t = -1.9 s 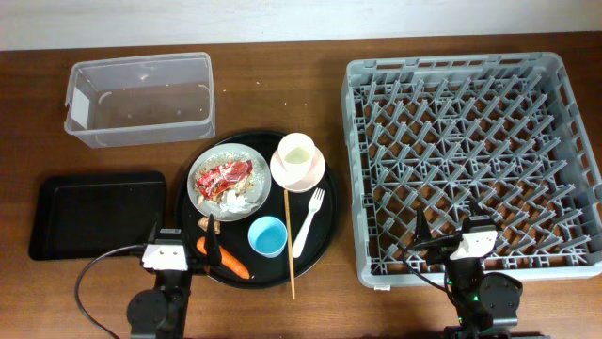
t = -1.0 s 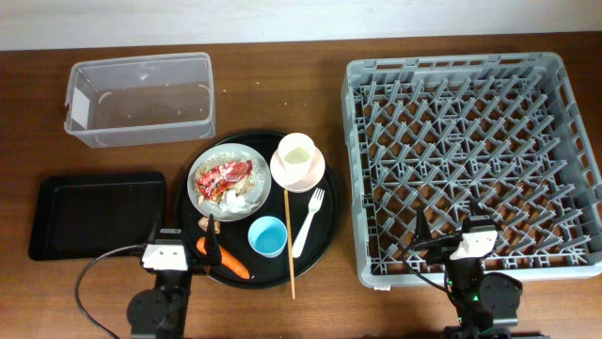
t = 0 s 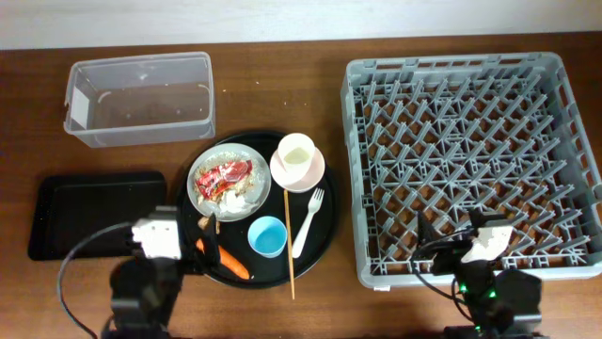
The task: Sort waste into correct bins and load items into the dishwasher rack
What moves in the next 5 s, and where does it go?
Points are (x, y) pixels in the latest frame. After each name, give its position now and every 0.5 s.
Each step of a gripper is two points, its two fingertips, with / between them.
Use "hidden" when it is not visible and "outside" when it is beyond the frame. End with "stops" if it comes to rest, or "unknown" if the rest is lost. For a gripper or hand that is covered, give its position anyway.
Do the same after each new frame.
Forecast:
red wrapper: (223, 177) (223, 177) (228, 175) (216, 115) (178, 87) (180, 95) (183, 104) (183, 105) hidden (183, 105) hidden
crumpled white napkin: (237, 202) (237, 202) (237, 202) (237, 202) (237, 202) (238, 202) (239, 202) (199, 115) hidden (179, 97) (179, 97)
white cup: (296, 154) (296, 154) (296, 154) (296, 154) (296, 154) (296, 154) (296, 154) (296, 154) (296, 154) (296, 154) (277, 127)
robot's left gripper: (161, 215)/(212, 217) (183, 204)/(229, 203) (201, 193)/(224, 187) (203, 156)/(203, 156) (155, 111)/(167, 108) (208, 228)/(251, 218) (228, 210)/(234, 208) (186, 111)/(186, 111) (198, 116)/(225, 106) (273, 150)/(283, 150) (250, 125)/(250, 125)
robot's right gripper: (421, 213)/(468, 209) (420, 202)/(468, 205) (420, 206)/(468, 210) (420, 207)/(468, 210) (420, 207)/(468, 210) (418, 216)/(466, 220) (418, 218)/(466, 222) (418, 219)/(466, 223) (418, 218)/(466, 222) (418, 219)/(466, 223) (411, 182)/(456, 185)

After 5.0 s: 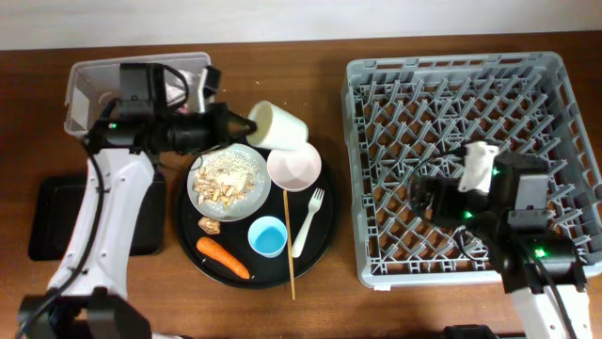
white cup: (277, 127) (353, 170) (359, 170) (435, 185) (548, 213) (555, 209) (543, 214) (543, 214) (543, 214) hidden (543, 214)
blue cup: (267, 236) (267, 236) (267, 236) (267, 236) (267, 236) (267, 236) (267, 236) (275, 225) (321, 174) (353, 153) (497, 157)
robot's left gripper: (250, 125)/(250, 125) (340, 157)/(340, 157) (345, 161)/(345, 161) (215, 182)/(215, 182) (168, 186)/(168, 186) (168, 186)/(168, 186) (193, 187)/(198, 185) (248, 238)/(248, 238) (316, 150)/(316, 150) (320, 152)/(321, 152) (205, 191)/(222, 190)
robot's right gripper: (411, 182)/(456, 185) (360, 198)/(373, 174) (363, 193)/(370, 178) (421, 198)/(443, 200) (541, 212)/(563, 232) (548, 208)/(569, 227) (456, 174)/(489, 193) (422, 183)/(460, 191) (345, 180)/(349, 153) (343, 169)/(343, 152) (521, 150)/(546, 160)

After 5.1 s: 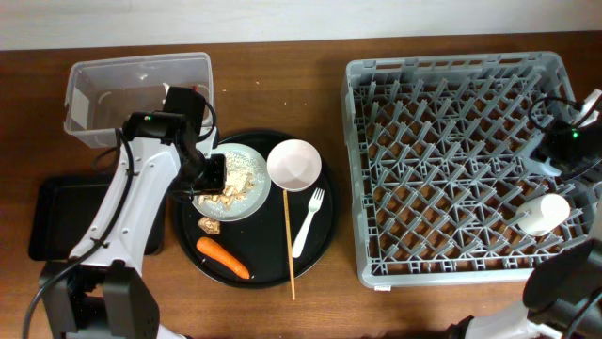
pink bowl: (293, 165) (293, 165) (293, 165) (370, 127) (447, 90) (523, 53) (558, 115) (533, 136) hidden hidden (468, 153)
robot's left gripper: (205, 191)/(222, 190) (205, 191)/(222, 190) (193, 193)/(212, 190) (164, 197)/(182, 189) (164, 197)/(182, 190) (164, 197)/(183, 189) (164, 200)/(183, 192) (164, 200)/(183, 193) (164, 200)/(183, 192) (245, 180)/(269, 184) (248, 209)/(262, 213)
robot's right gripper: (536, 157)/(561, 169) (517, 155)/(558, 182) (310, 156)/(348, 133) (307, 164)/(319, 160) (330, 143)/(330, 143) (575, 71)/(575, 71) (563, 128)/(563, 128) (523, 154)/(523, 154) (488, 169)/(491, 170) (409, 178)/(452, 175) (411, 178)/(455, 174)

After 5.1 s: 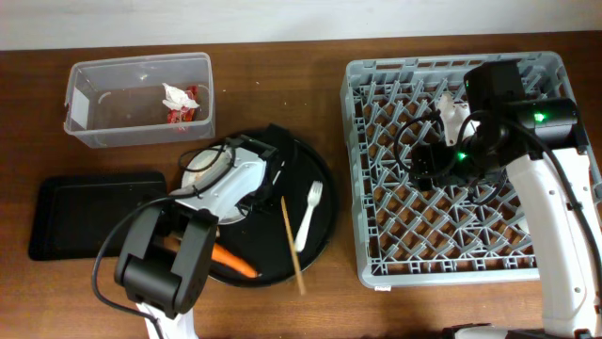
grey plate: (223, 185) (184, 188) (145, 191) (121, 191) (136, 177) (202, 171) (253, 184) (256, 184) (285, 163) (400, 81) hidden
rice and food scraps: (219, 185) (180, 191) (140, 197) (117, 208) (117, 220) stops
white plastic fork: (309, 216) (306, 209) (303, 202) stops
wooden chopstick: (293, 246) (283, 246) (274, 246) stops
robot's left gripper: (254, 209)/(259, 210) (251, 192)/(251, 192) (212, 179)/(212, 179) (146, 163)/(146, 163) (115, 160)/(115, 160) (233, 170)/(233, 170) (269, 190)/(283, 193) (136, 184)/(164, 174) stops
robot's right gripper: (411, 178)/(455, 174) (411, 179)/(455, 175) (413, 180)/(457, 175) (414, 180)/(458, 175) (414, 181)/(458, 176) (414, 181)/(458, 176) (412, 181)/(460, 176) (271, 198)/(297, 193) (288, 201)/(290, 201) (487, 80)/(488, 80) (392, 124)/(408, 121)

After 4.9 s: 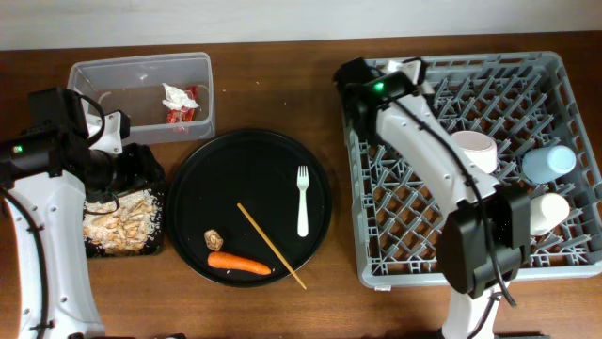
white plastic fork: (303, 201) (303, 201) (303, 201) (330, 201) (356, 202) (373, 202) stops
wooden chopstick: (272, 246) (272, 246) (272, 246) (272, 246) (272, 246) (298, 229) (363, 186) (373, 195) (377, 199) stops
carrot: (238, 264) (238, 264) (238, 264) (238, 264) (238, 264) (238, 264) (238, 264) (238, 264) (238, 264) (236, 258) (103, 236)
brown food lump: (214, 240) (214, 240) (214, 240) (214, 240) (214, 240) (214, 240) (214, 240) (214, 240) hidden hidden (214, 220)
robot's left gripper: (137, 183)/(164, 173) (137, 183)/(164, 173) (137, 183)/(164, 173) (137, 183)/(164, 173) (137, 183)/(164, 173) (137, 183)/(164, 173) (137, 183)/(165, 173) (136, 183)/(166, 172) (233, 274)/(262, 250) (232, 258)/(238, 252) (94, 237)/(97, 229)
robot's right gripper: (433, 115)/(434, 114) (285, 176)/(331, 166) (291, 208)/(308, 206) (344, 180)/(346, 180) (368, 199)/(384, 198) (257, 256)/(276, 241) (357, 167)/(358, 167) (370, 190)/(399, 190) (445, 181)/(498, 190) stops

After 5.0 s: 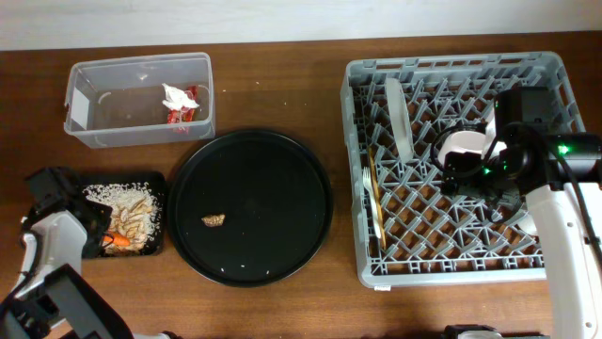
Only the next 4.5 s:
brown food lump: (214, 220) (214, 220) (215, 220) (206, 214) (142, 224) hidden (127, 227) stops
robot's left gripper: (94, 237)/(97, 229) (92, 217)/(110, 190) (202, 224)/(232, 208) (202, 203)/(202, 203) (97, 233)/(102, 227) (202, 220)/(243, 218) (160, 230)/(213, 228) (161, 232)/(213, 229) (161, 232)/(213, 229) (160, 216)/(208, 213)
robot's right gripper: (445, 182)/(497, 192) (445, 182)/(497, 192) (445, 182)/(497, 192) (445, 183)/(497, 192) (445, 183)/(497, 192) (409, 186)/(454, 191) (437, 223)/(491, 220) (425, 200)/(478, 192) (417, 208)/(465, 201) (417, 208)/(466, 201)

